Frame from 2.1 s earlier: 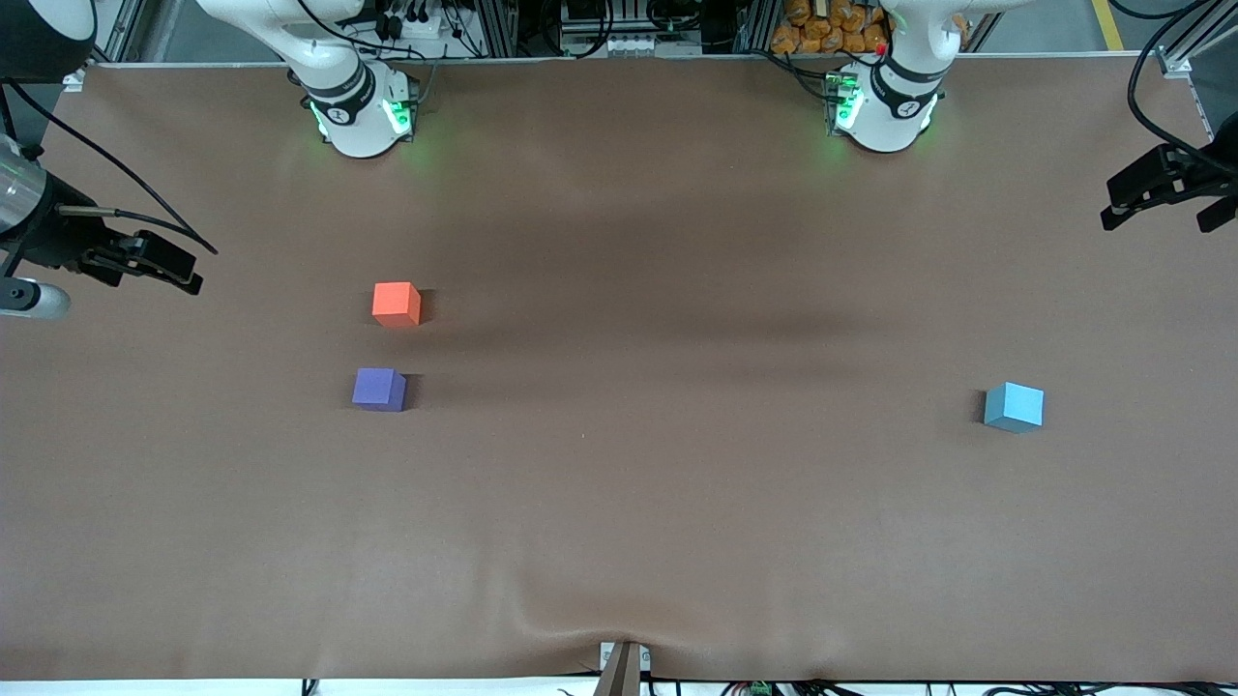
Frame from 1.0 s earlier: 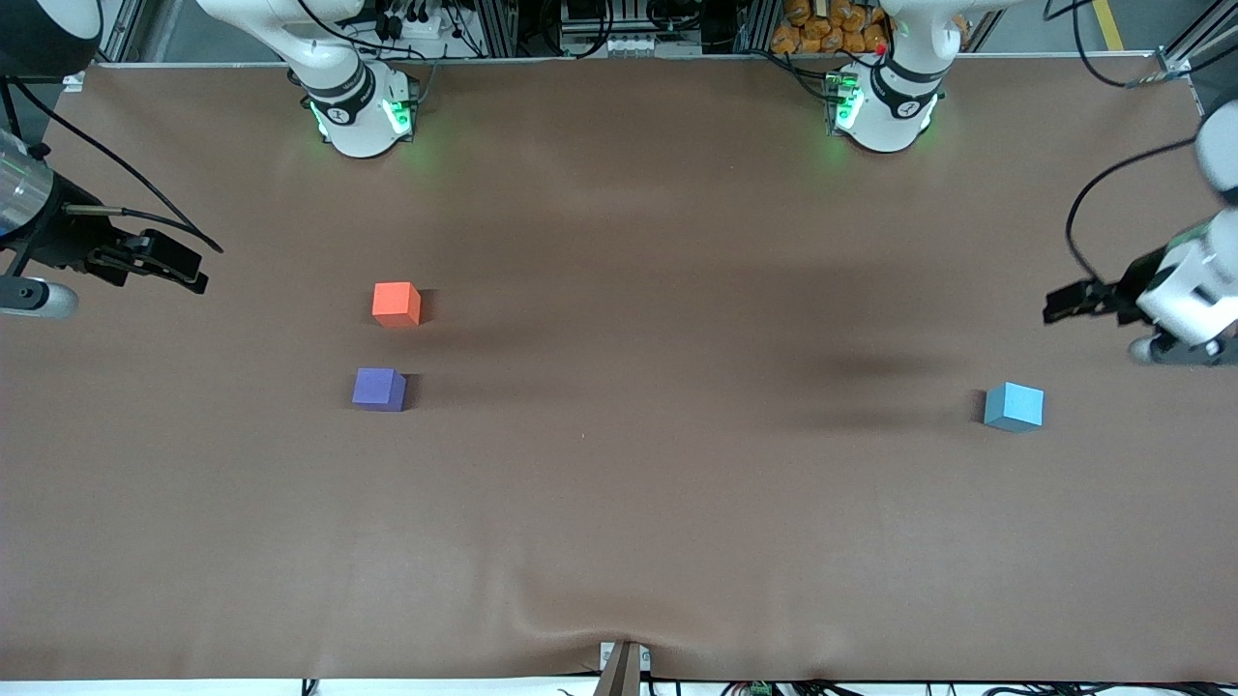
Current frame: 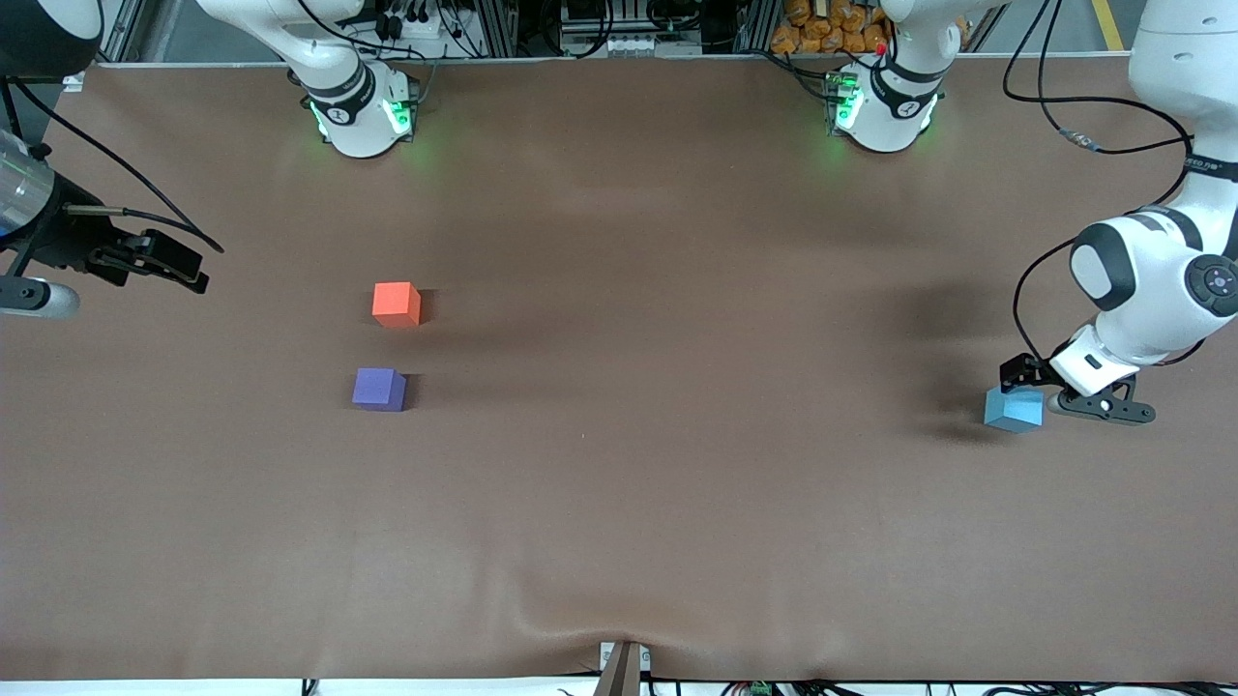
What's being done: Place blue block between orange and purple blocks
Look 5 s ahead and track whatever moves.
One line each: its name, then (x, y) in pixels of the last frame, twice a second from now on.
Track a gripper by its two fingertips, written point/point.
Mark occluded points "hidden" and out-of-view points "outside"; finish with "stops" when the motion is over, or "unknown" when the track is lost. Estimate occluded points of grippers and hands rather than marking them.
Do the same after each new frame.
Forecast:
light blue block: (1014, 406) (983, 422) (953, 438) (893, 443) (728, 405) (606, 365) (572, 344) stops
robot's left gripper: (1006, 390)/(1060, 398) (999, 399)/(1051, 408) (997, 414)/(1029, 420) (891, 438)/(923, 446) (702, 387)/(735, 392) (586, 352)/(618, 355) (555, 329)/(585, 334) (536, 333)/(590, 339) (770, 371)/(841, 355) (992, 372)/(1066, 350) (1091, 337)/(1167, 314)
robot's right gripper: (130, 279)/(203, 286) (130, 279)/(203, 286) (130, 279)/(203, 286) (131, 278)/(204, 285) (131, 279)/(204, 285) (132, 279)/(206, 285) (133, 282)/(207, 283) (169, 294)/(241, 295) (251, 307)/(321, 300) (389, 326)/(453, 331) (472, 344)/(532, 351)

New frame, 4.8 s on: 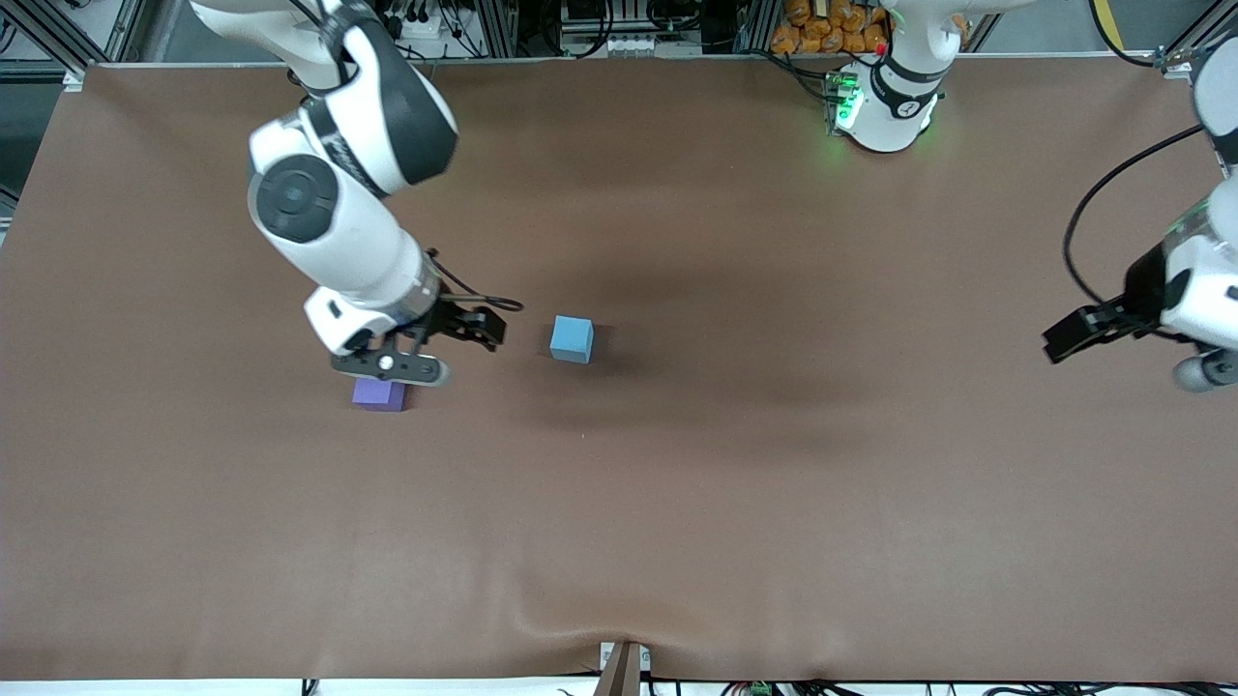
light blue block: (571, 338) (571, 338) (571, 338) (571, 338) (571, 338) (571, 338) (567, 342) (499, 368) (387, 364) (354, 357) (363, 344)
robot's left gripper: (1055, 355)/(1129, 332) (1090, 325)/(1166, 302) (1090, 321)/(1165, 300) (1092, 321)/(1167, 301) (1096, 325)/(1171, 305) (1104, 350)/(1180, 332) (1091, 355)/(1166, 338) (1083, 365)/(1157, 349) (1079, 340)/(1157, 325) (1066, 322)/(1144, 309) (1045, 316)/(1124, 305)
robot's right gripper: (431, 338)/(493, 345) (509, 343)/(566, 351) (537, 333)/(591, 342) (547, 338)/(597, 344) (545, 333)/(595, 339) (549, 330)/(598, 335) (554, 339)/(585, 342) (484, 358)/(519, 363) (366, 350)/(404, 355) (336, 351)/(373, 355) (344, 334)/(378, 337)

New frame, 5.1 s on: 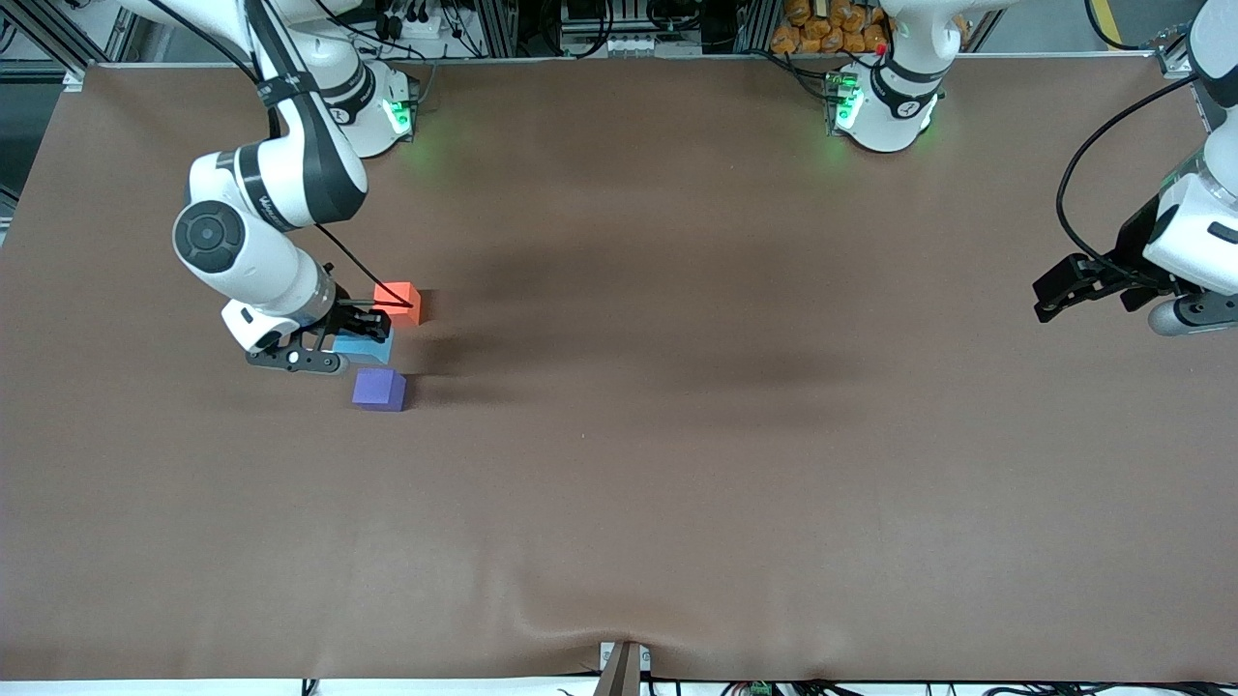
light blue block: (364, 342) (374, 340) (379, 340) (383, 342) stops
robot's left gripper: (1043, 316)/(1122, 305) (1026, 290)/(1106, 281) (1030, 272)/(1111, 263) (1017, 266)/(1098, 259) stops
robot's right gripper: (345, 333)/(380, 337) (355, 332)/(388, 335) (360, 333)/(392, 335) (364, 334)/(395, 336) (369, 337)/(400, 338) (374, 341)/(404, 343) (371, 343)/(402, 345) (352, 342)/(400, 347) (329, 321)/(382, 328) (284, 303)/(346, 309) (216, 286)/(281, 296)

